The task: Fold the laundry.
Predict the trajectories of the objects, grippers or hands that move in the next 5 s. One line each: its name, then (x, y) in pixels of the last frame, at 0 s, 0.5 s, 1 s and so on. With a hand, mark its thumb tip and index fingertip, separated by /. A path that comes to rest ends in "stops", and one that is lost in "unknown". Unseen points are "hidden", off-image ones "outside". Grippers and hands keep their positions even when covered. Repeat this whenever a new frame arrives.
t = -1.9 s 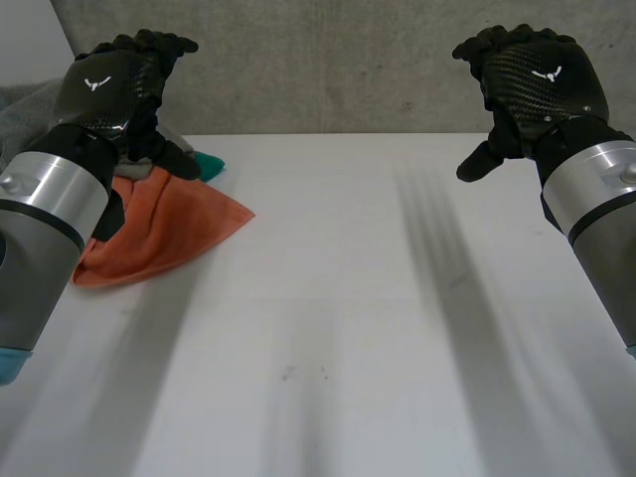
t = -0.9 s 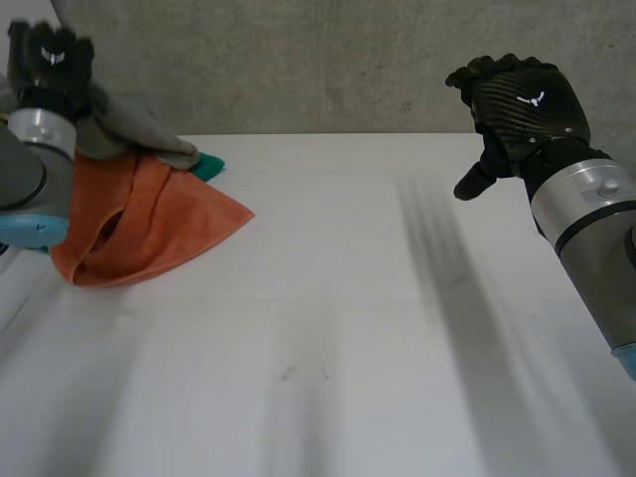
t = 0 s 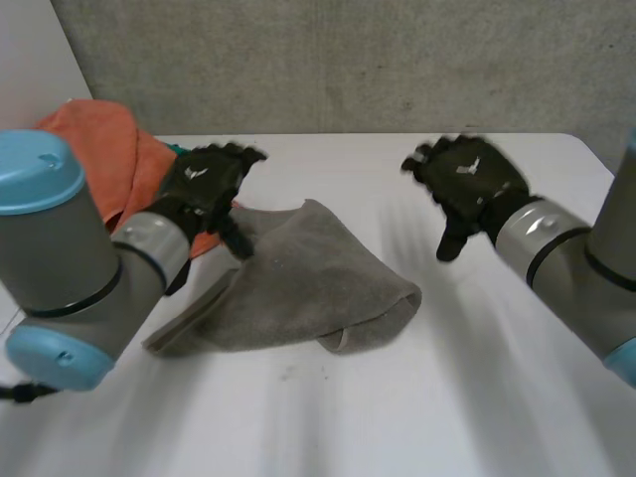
grey towel: (290, 284) (290, 284) (338, 313) (342, 324) (344, 328) (319, 277) (298, 230) (289, 209) (280, 187) (390, 237) (402, 291)
left robot hand: (245, 253)/(262, 156) (197, 346)/(208, 263) (198, 344)/(211, 259) (195, 363)/(209, 301) (198, 357)/(210, 319) (185, 187)/(194, 161) (170, 78)/(184, 52) (165, 75)/(187, 49) (159, 72)/(189, 45) (213, 179)/(231, 142) (216, 217)/(235, 181)
right robot hand: (445, 255)/(405, 166) (388, 311)/(349, 264) (429, 353)/(391, 307) (417, 313)/(369, 251) (409, 287)/(365, 243) (450, 139)/(427, 122) (450, 77)/(436, 61) (403, 130)/(387, 104) (355, 183)/(338, 147) (464, 229)/(432, 184) (478, 263)/(438, 202)

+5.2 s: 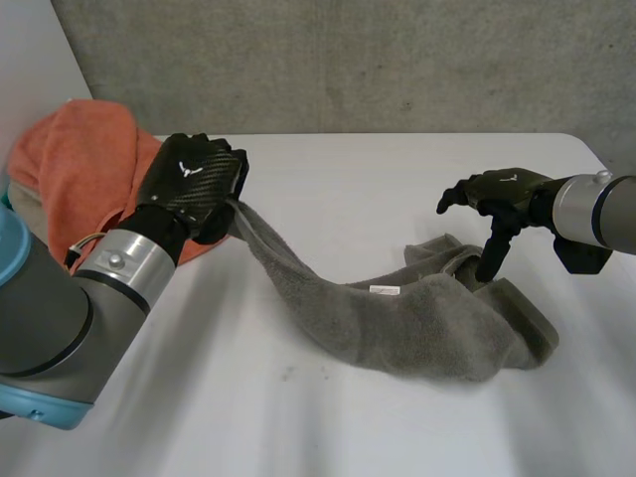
grey towel: (407, 313) (407, 315) (396, 139) (366, 103) (374, 222) (391, 236) (391, 236) (390, 235) (388, 232) (386, 241) (399, 308)
left robot hand: (217, 233)/(237, 197) (214, 246)/(234, 210) (179, 62)/(187, 35) (187, 125)/(199, 87) (206, 254)/(221, 221) (201, 247)/(216, 211) (199, 239)/(213, 204) (197, 233)/(211, 199) (196, 235)/(210, 201) (189, 276)/(207, 240) (171, 413)/(200, 372)
right robot hand: (484, 276)/(440, 209) (471, 329)/(442, 272) (532, 87)/(518, 45) (524, 133)/(509, 87) (495, 278)/(479, 215) (530, 243)/(521, 219) (532, 287)/(517, 247) (532, 317)/(515, 269) (529, 296)/(519, 259) (554, 285)/(541, 261) (629, 341)/(604, 312)

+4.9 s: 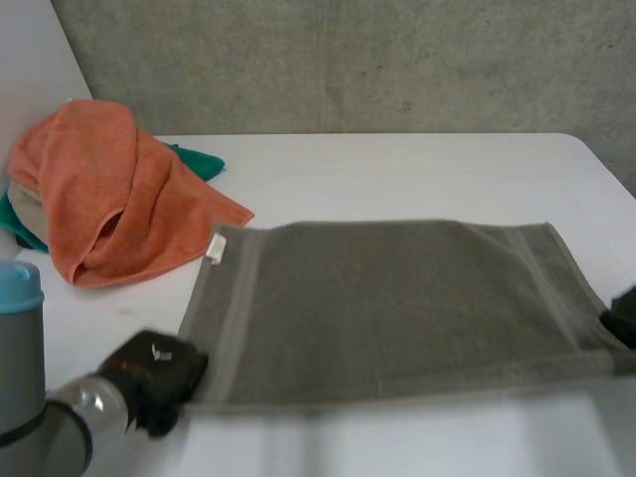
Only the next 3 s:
grey towel: (399, 311) (399, 297) (398, 284) (397, 270) (403, 270) (428, 275) (368, 275)
left robot hand: (167, 425)/(197, 388) (185, 363)/(213, 311) (203, 301)/(229, 234) (221, 238)/(245, 157) (218, 248)/(241, 163) (209, 242)/(232, 149) (209, 246)/(230, 151)
right robot hand: (631, 346)/(606, 320) (620, 322)/(595, 279) (610, 297)/(584, 238) (599, 273)/(573, 197) (597, 269)/(578, 237) (544, 229)/(519, 193) (293, 310)/(259, 268)

